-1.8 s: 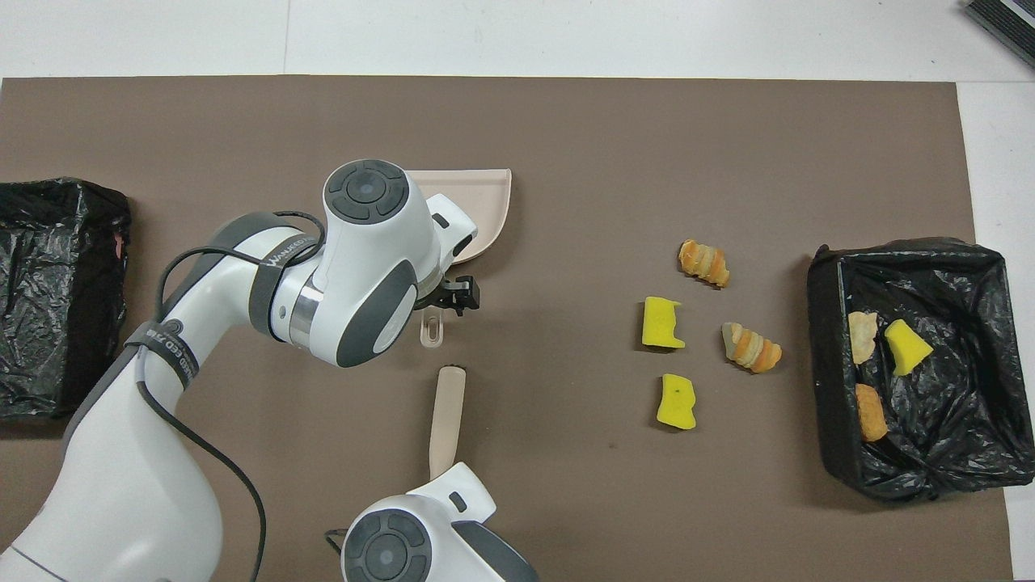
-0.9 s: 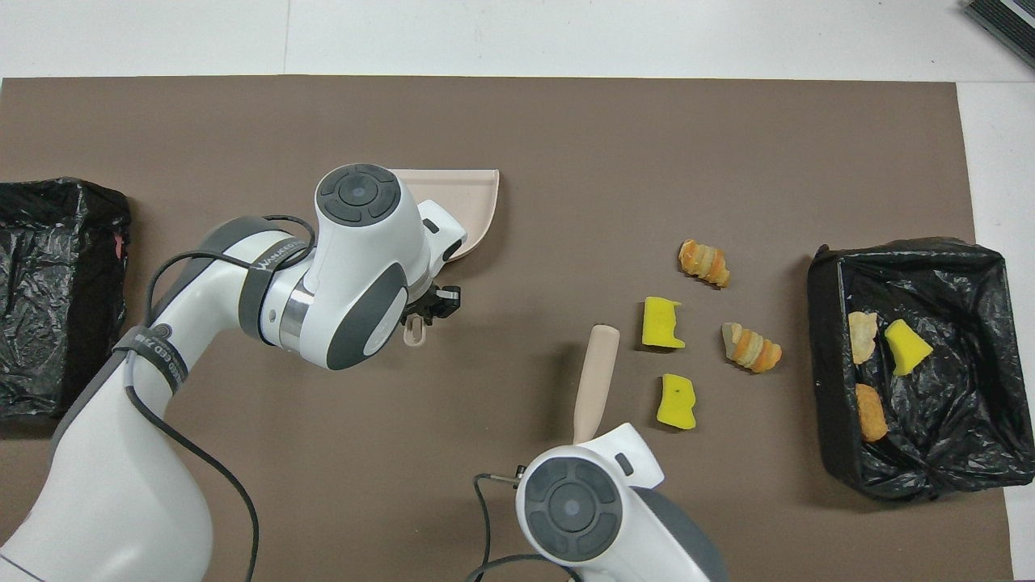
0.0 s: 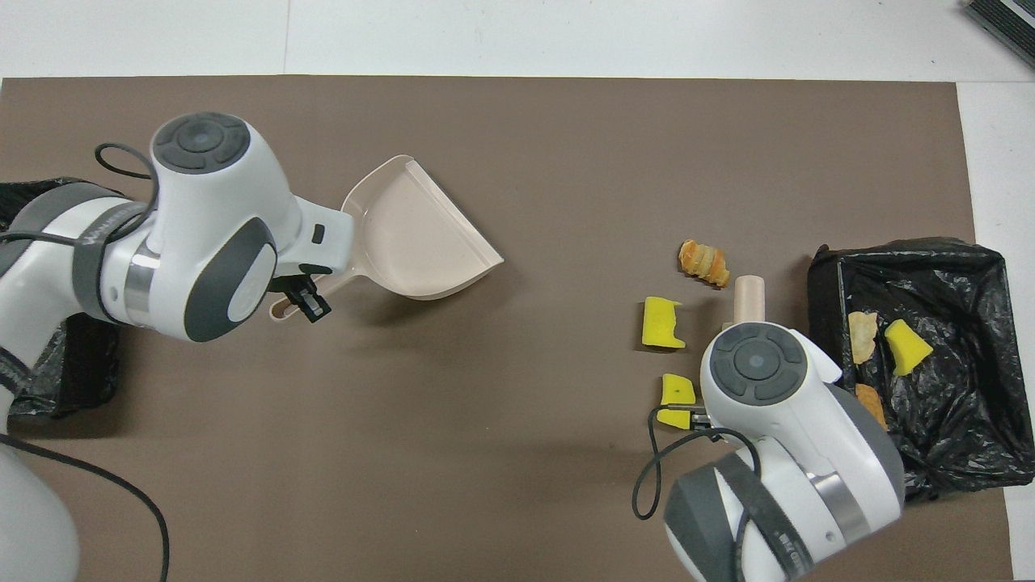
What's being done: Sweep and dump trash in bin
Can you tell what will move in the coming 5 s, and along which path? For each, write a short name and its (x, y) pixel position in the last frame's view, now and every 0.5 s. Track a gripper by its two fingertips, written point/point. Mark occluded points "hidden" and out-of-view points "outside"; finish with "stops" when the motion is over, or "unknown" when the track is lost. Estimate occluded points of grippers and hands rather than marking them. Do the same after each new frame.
beige dustpan: (404, 236) (363, 257) (396, 277) (431, 311) (434, 325) (437, 333) (440, 331) (440, 328) stops
beige hand brush: (746, 385) (791, 397) (777, 396) (717, 357) (676, 321) (690, 362) (712, 448) (657, 440) (620, 377) (585, 370) (624, 316)
yellow sponge piece: (661, 322) (661, 322) (661, 322) (661, 322) (649, 317) (645, 317) (647, 317) (647, 317) (618, 270) (600, 251) (600, 251)
yellow sponge piece: (676, 401) (676, 401) (676, 401) (676, 401) hidden hidden (676, 401) (665, 385) (619, 317) (568, 315) (563, 318)
small croissant: (703, 262) (703, 262) (703, 262) (687, 245) (653, 210) stops
striped croissant: hidden (750, 346) (749, 344) (705, 317) (648, 271) (647, 270) (647, 270) (647, 270) (647, 254) (639, 252) (639, 252)
robot's left gripper: (312, 309)/(299, 293) (255, 315)/(247, 296) (287, 305)/(285, 284) (333, 347)/(329, 325) (331, 359)/(327, 338) (338, 365)/(334, 344) stops
robot's right gripper: (755, 435)/(735, 433) (802, 448)/(782, 445) (792, 451)/(772, 449) (727, 408)/(709, 406) (659, 358)/(641, 356) (701, 417)/(682, 414) (703, 511)/(683, 503) (648, 498)/(631, 490) (608, 429)/(591, 423) (568, 443)/(550, 440) (640, 371)/(621, 373)

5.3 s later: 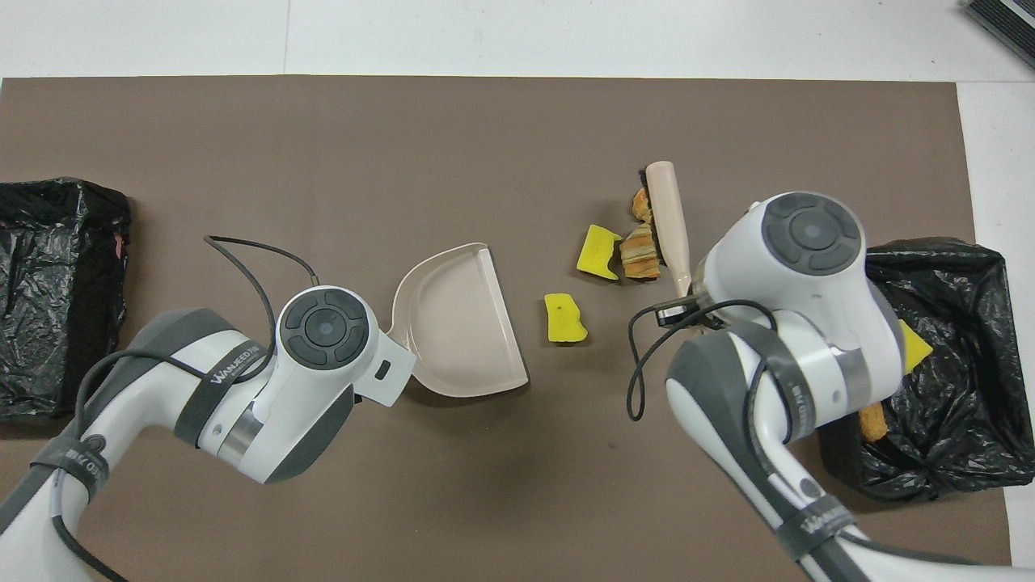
beige hand brush: (678, 257) (723, 254) (644, 293) (552, 339) (492, 370) (494, 355) (557, 314) (612, 271) (571, 274) (506, 315) (507, 335)
yellow sponge piece: (600, 251) (600, 251) (559, 265) (479, 293) (450, 295) (445, 294) (440, 286) (438, 283) (438, 283) (429, 284) (427, 290)
yellow sponge piece: (563, 318) (563, 318) (563, 318) (519, 360) (458, 365) (446, 363) (450, 354) (451, 351) (451, 351) (428, 314) (421, 301)
small croissant: (653, 210) (653, 210) (596, 228) (521, 265) (492, 281) (501, 278) (518, 272) (522, 270) (516, 273) (476, 298) (474, 312)
striped croissant: (639, 252) (639, 252) (594, 273) (515, 316) (480, 328) (472, 331) (471, 318) (471, 314) (471, 314) (447, 330) (438, 340)
robot's right gripper: (700, 316)/(683, 320) (750, 301)/(734, 305) (667, 343)/(651, 347) (575, 395)/(559, 401) (516, 432)/(499, 438) (520, 416)/(502, 422) (560, 390)/(542, 394) (652, 309)/(636, 314) (606, 310)/(592, 316) (515, 380)/(499, 387) (540, 389)/(523, 395)

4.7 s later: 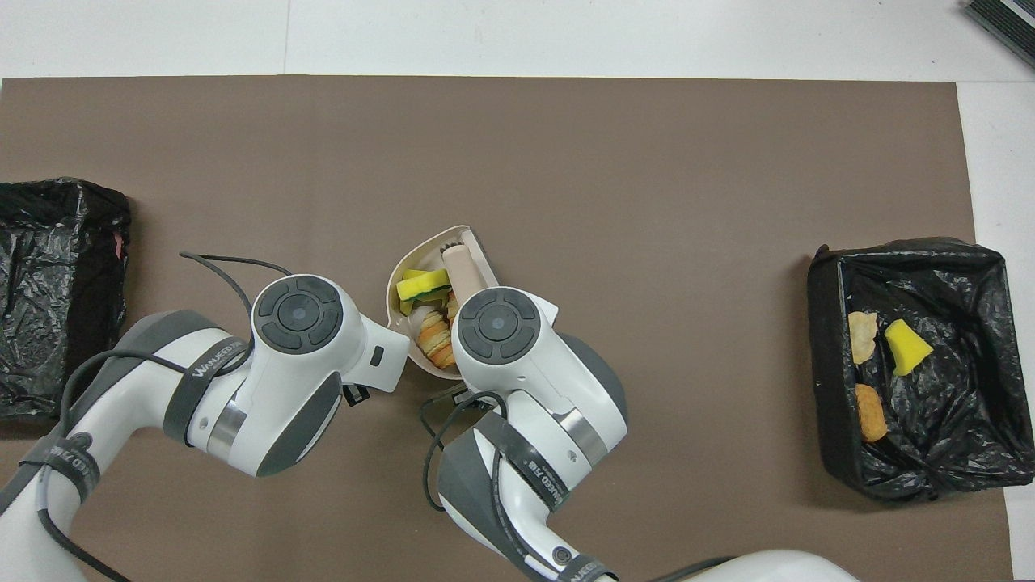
beige dustpan: (438, 312) (435, 309) (391, 277) (298, 257) (125, 253) (5, 272) hidden hidden hidden hidden (3, 275)
beige hand brush: (487, 331) (517, 336) (557, 358) (559, 403) (519, 464) (490, 496) (482, 488) stops
yellow sponge piece: (424, 285) (428, 292) (381, 263) (289, 242) (131, 236) hidden hidden hidden (15, 275) stops
yellow sponge piece: (417, 296) (424, 304) (376, 276) (282, 258) (116, 254) hidden hidden hidden hidden hidden hidden
small croissant: (458, 309) (483, 314) (446, 278) (360, 262) (193, 261) (13, 275) hidden hidden (40, 327) stops
striped croissant: (435, 338) (440, 341) (399, 312) (305, 297) (144, 297) hidden hidden hidden (8, 333) stops
robot's left gripper: (347, 370)/(338, 352) (346, 369)/(337, 351) (306, 345)/(295, 327) (189, 330)/(178, 310) outside outside outside outside outside outside outside
robot's right gripper: (514, 391)/(497, 397) (549, 400)/(531, 406) (597, 427)/(578, 433) (597, 473)/(578, 478) (548, 544)/(528, 547) (504, 572)/(486, 573) (494, 561)/(476, 562) (492, 561)/(474, 561) (507, 553)/(462, 555) (518, 506)/(451, 503) (643, 426)/(570, 410)

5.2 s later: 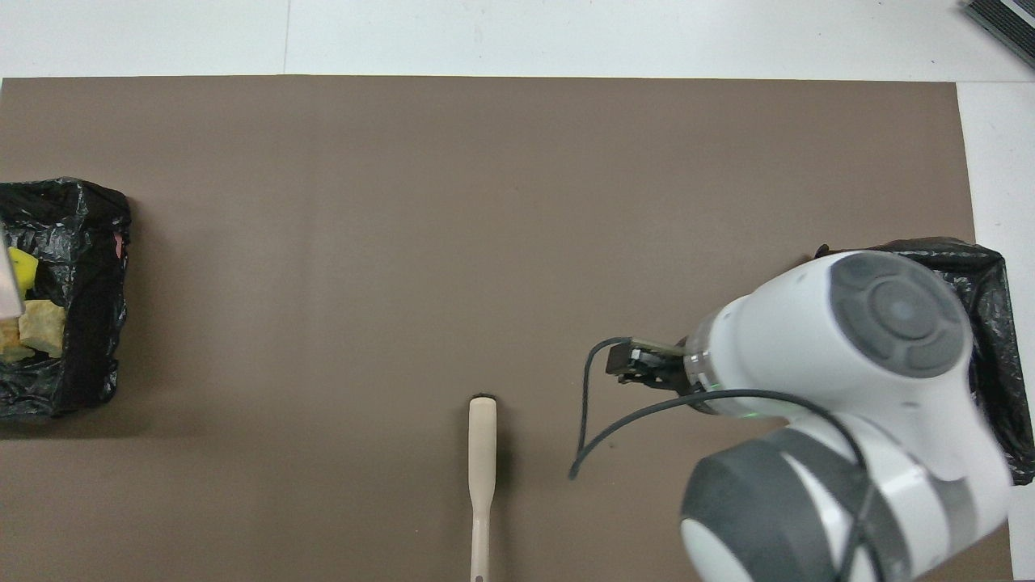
beige dustpan: (3, 275) (123, 180) (278, 174) (400, 195) (471, 232) (493, 259) stops
robot's left gripper: outside outside (222, 281)/(198, 270) (390, 286)/(366, 284) (460, 321)/(439, 317) (483, 348)/(463, 345) (485, 344)/(455, 341) (435, 301)/(370, 303) (283, 276)/(213, 276) (183, 283)/(108, 279) (87, 303)/outside
robot's right gripper: (698, 397)/(623, 375) (845, 327)/(765, 303) (898, 302)/(813, 280) (925, 294)/(838, 272) (959, 284)/(870, 260) (964, 276)/(875, 252) (967, 275)/(877, 251) stops

